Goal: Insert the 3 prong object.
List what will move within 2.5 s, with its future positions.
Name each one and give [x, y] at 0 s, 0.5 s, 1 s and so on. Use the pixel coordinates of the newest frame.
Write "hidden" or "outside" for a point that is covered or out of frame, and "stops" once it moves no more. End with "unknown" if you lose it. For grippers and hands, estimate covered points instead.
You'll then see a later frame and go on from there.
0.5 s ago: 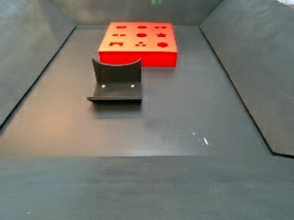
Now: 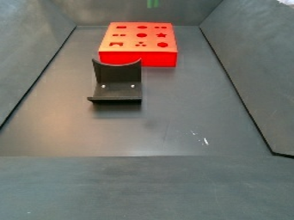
green three-prong peg: [153, 4] [149, 9] [146, 13] [142, 18] [137, 22] [141, 23]

